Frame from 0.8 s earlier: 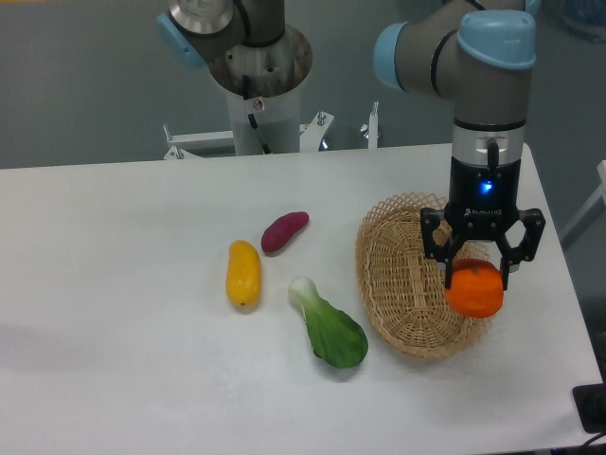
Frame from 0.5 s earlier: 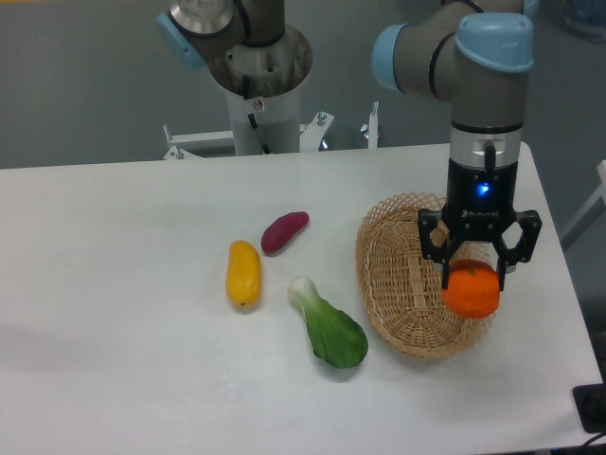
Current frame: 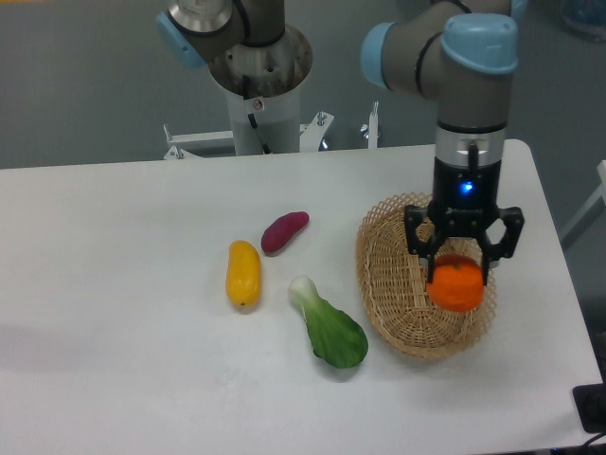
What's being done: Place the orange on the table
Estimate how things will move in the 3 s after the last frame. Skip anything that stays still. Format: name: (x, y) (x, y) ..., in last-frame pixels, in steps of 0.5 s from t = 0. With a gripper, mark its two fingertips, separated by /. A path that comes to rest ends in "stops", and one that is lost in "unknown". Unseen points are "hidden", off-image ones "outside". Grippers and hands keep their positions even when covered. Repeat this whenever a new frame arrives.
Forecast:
orange: (455, 283) (368, 312) (282, 338) (221, 351) (214, 349) (213, 359) (213, 362)
gripper: (480, 282)/(434, 280) (398, 300)/(355, 301) (296, 337)/(257, 340) (234, 351)/(197, 352) (234, 347)/(194, 348) (241, 344)/(188, 345) (248, 342)/(193, 344)

